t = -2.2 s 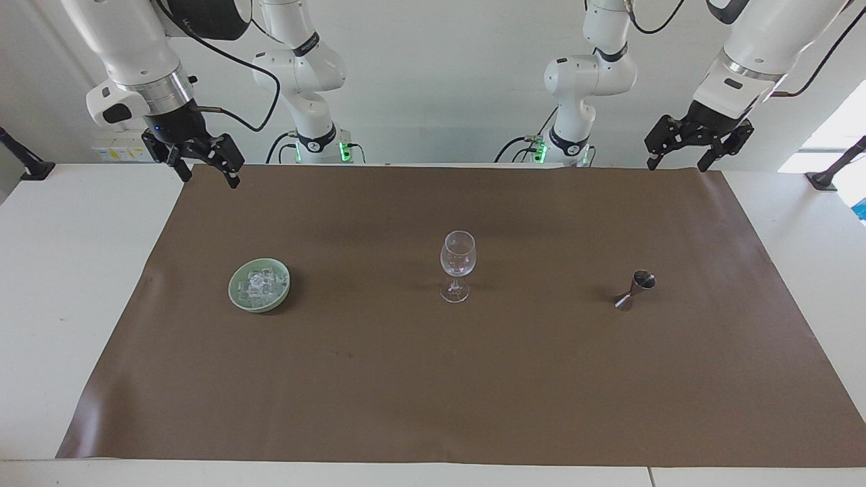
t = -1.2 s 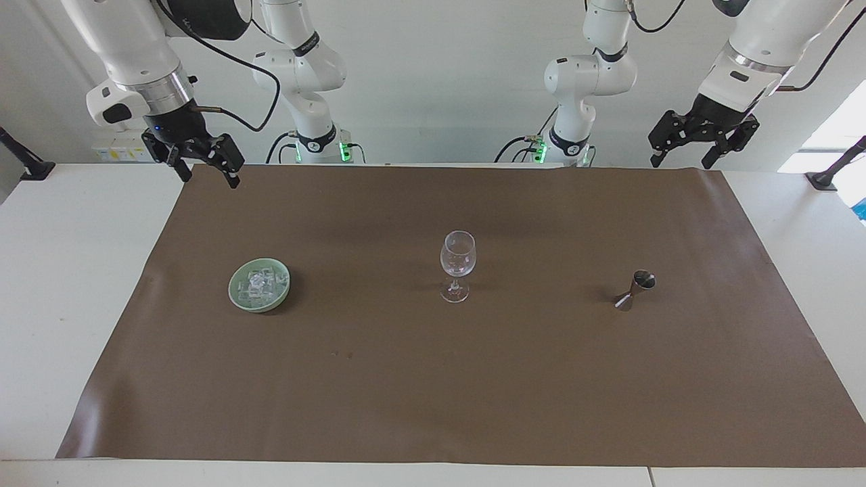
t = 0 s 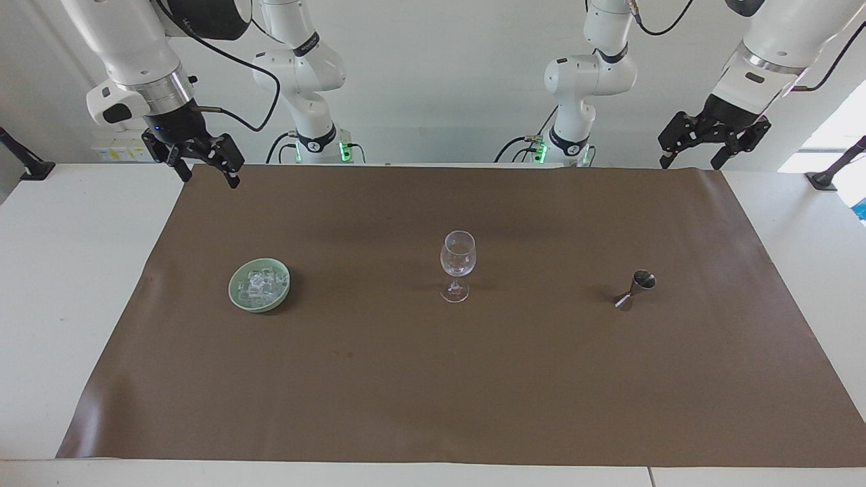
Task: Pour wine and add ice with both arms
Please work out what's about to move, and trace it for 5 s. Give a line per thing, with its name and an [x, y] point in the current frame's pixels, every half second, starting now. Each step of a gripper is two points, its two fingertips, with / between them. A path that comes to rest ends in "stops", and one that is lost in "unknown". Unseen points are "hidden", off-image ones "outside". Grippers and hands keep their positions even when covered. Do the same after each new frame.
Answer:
robot's left gripper: [667, 165]/[715, 166] [672, 171]/[719, 171] [687, 203]/[734, 202] [702, 247]/[746, 243] [700, 266]/[731, 257] [709, 278]/[722, 259] [716, 298]/[712, 269] [706, 302]/[693, 270] [695, 307]/[676, 275] [681, 307]/[658, 275] [662, 302]/[637, 273]

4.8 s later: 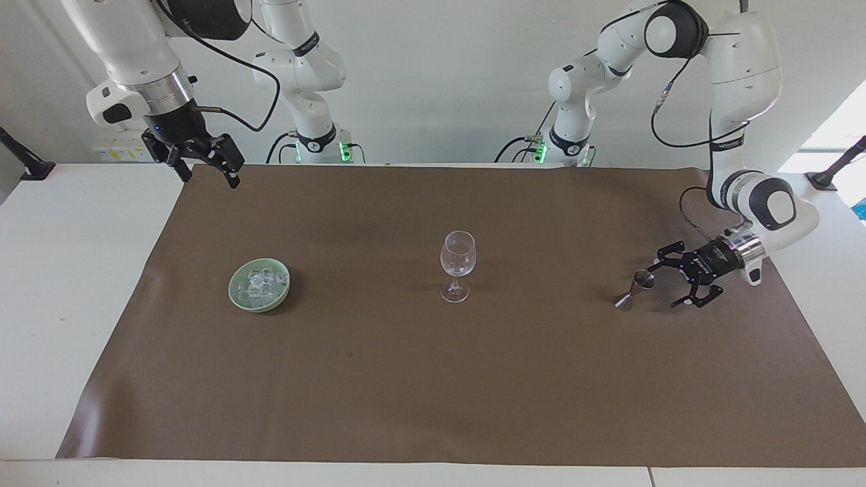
metal jigger: [635, 289] [635, 289] [635, 289] [635, 289] [635, 289] [635, 289] [635, 289] [636, 288] [640, 288] [643, 282] [625, 274]
robot's left gripper: [671, 305]/[647, 274] [657, 303]/[630, 274] [645, 303]/[616, 276] [651, 305]/[620, 279] [647, 305]/[616, 279] [649, 305]/[617, 280] [645, 304]/[618, 283] [636, 299]/[629, 294] [646, 297]/[639, 292] [649, 291]/[641, 286] [616, 283]/[608, 277]

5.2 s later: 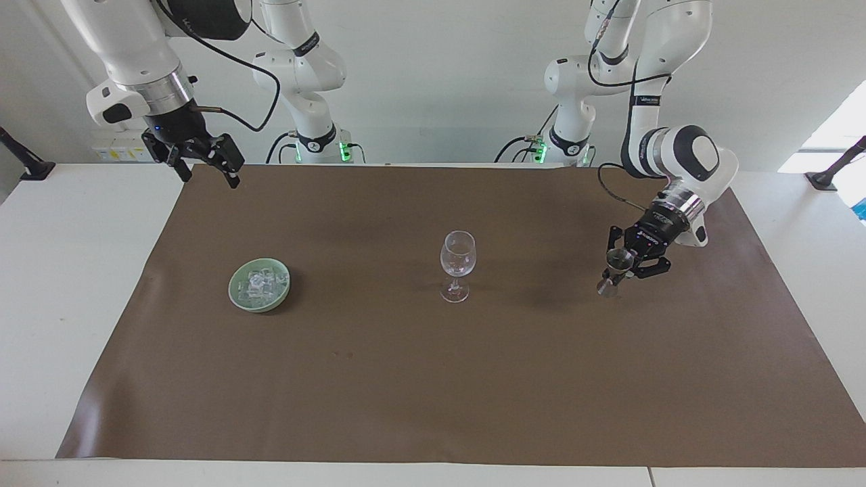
metal jigger: [614, 271] [600, 252] [581, 247] [564, 246] [517, 242] [495, 239] stops
robot's left gripper: [615, 278]/[606, 272] [601, 264]/[592, 257] [568, 258]/[560, 252] [535, 258]/[528, 252] [508, 250]/[501, 246] [497, 249]/[491, 245] [501, 252]/[496, 250] [499, 251]/[496, 250] [503, 250]/[501, 250] [498, 246]/[498, 247] [491, 246]/[492, 247]

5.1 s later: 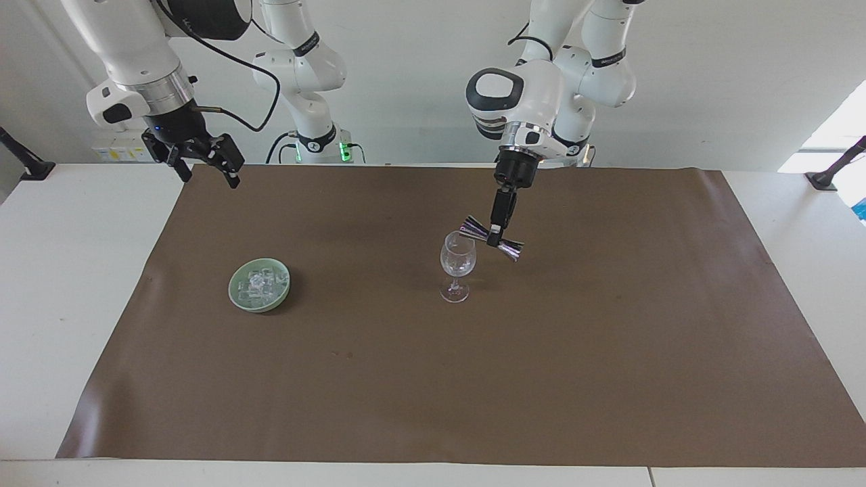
metal jigger: [491, 238] [489, 240] [488, 242] [487, 243] [489, 244] [486, 245] [487, 250] [500, 260] [525, 270] [556, 277] [588, 282]
robot's left gripper: [491, 246]/[492, 247] [490, 246]/[493, 248] [489, 249]/[492, 250] [488, 251]/[492, 252] [490, 251]/[493, 253] [486, 252]/[488, 253] [486, 259]/[486, 260] [497, 266]/[495, 265] [527, 278]/[522, 276] [558, 288]/[552, 284] [592, 294]/[584, 290]

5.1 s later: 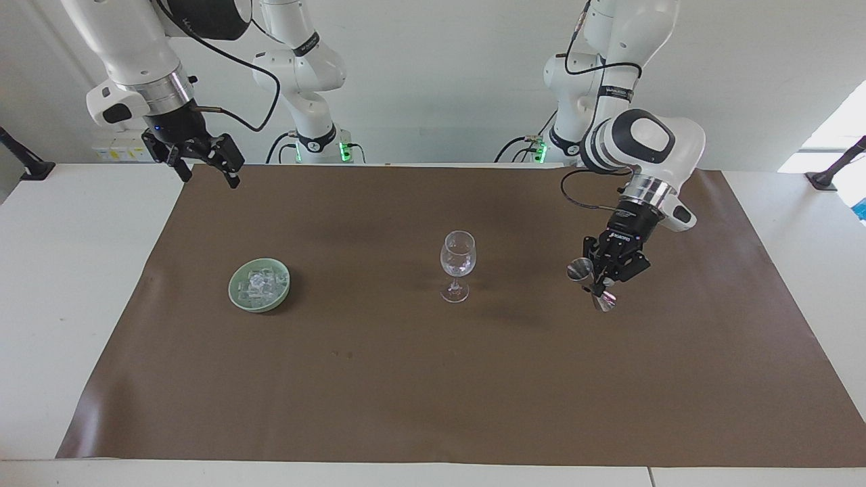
metal jigger: [591, 283] [613, 284] [633, 278] [642, 271] [650, 271] [645, 272] [632, 276] [628, 280] stops
robot's left gripper: [596, 295]/[588, 291] [620, 296]/[610, 292] [642, 289]/[633, 284] [636, 282]/[627, 275] [657, 284]/[649, 277] [644, 283]/[637, 276] [631, 288]/[623, 283] [631, 294]/[624, 288] [628, 297]/[621, 291] [632, 298]/[620, 290] [644, 302]/[615, 283]

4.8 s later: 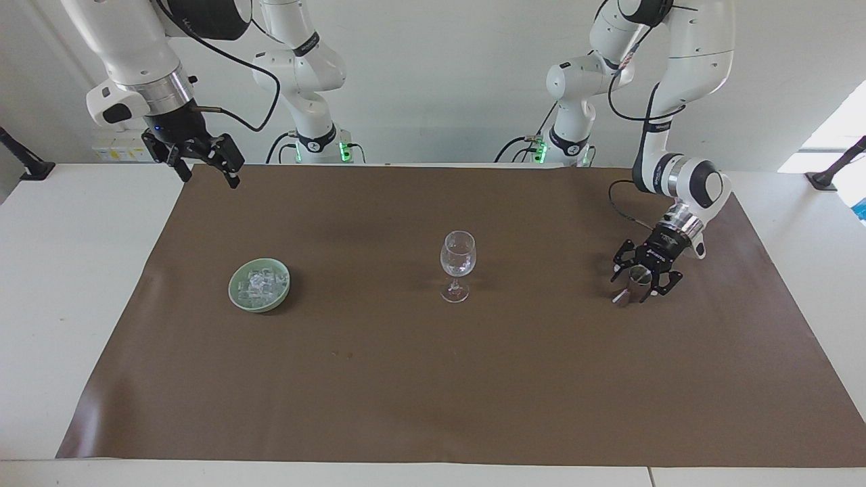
robot's left gripper: [643, 302]/[615, 283] [650, 303]/[616, 279] [650, 299]/[617, 275] [679, 295]/[648, 270] [710, 293]/[685, 268] [728, 294]/[710, 270] [700, 289]/[702, 267] [672, 258]/[693, 242] [675, 206]/[717, 199] [689, 174]/[737, 172] [690, 177]/[736, 174]

